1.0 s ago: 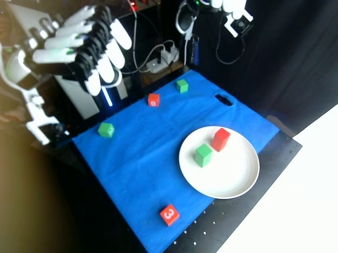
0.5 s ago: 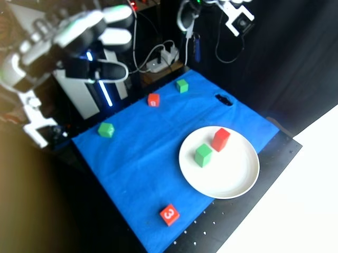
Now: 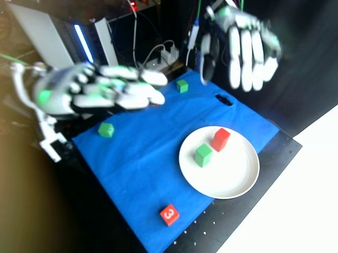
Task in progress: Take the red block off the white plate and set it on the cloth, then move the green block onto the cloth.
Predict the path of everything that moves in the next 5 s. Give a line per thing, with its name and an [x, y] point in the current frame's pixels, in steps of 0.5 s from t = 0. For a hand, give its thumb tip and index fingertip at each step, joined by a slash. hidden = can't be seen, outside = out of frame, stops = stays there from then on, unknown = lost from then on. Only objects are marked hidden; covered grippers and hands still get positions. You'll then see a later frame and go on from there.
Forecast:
red rectangular block: [220, 140] [220, 140] [220, 140] [220, 140] [221, 139] [215, 129] [204, 111] [192, 94] [181, 100] [175, 113] [174, 116]
left robot hand: [138, 100]/[166, 82] [134, 116]/[157, 115] [135, 118]/[159, 116] [134, 118]/[158, 117] [134, 119]/[156, 119] [134, 119]/[155, 120] [134, 120]/[155, 121] [134, 121]/[155, 122] [134, 121]/[155, 122] [134, 122]/[155, 123] [155, 132]/[175, 138]
right robot hand: [205, 83]/[234, 87] [201, 114]/[233, 139] [207, 122]/[234, 145] [211, 128]/[227, 147] [216, 131]/[224, 147] [211, 121]/[217, 134] [199, 104]/[205, 115] [188, 86]/[192, 96] [178, 86]/[194, 102] [179, 85]/[200, 101] [185, 82]/[206, 98]

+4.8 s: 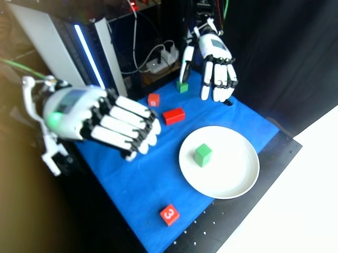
green rectangular block: [203, 155] [203, 155] [203, 155] hidden hidden hidden hidden hidden [161, 132] [149, 134] hidden
left robot hand: [138, 128]/[157, 133] [181, 140]/[202, 145] [201, 143]/[220, 148] [202, 145]/[219, 152] [203, 148]/[217, 155] [199, 149]/[210, 156] [196, 144]/[208, 151] [176, 132]/[188, 138] [157, 123]/[168, 127] [146, 126]/[157, 131] [139, 123]/[159, 127]
right robot hand: [182, 83]/[204, 100] [188, 81]/[208, 95] [189, 82]/[207, 96] [188, 81]/[205, 96] [187, 80]/[203, 95] [186, 78]/[203, 94] [188, 78]/[206, 93] [190, 76]/[209, 90] [193, 74]/[211, 88] [193, 73]/[213, 86] [195, 72]/[214, 85]

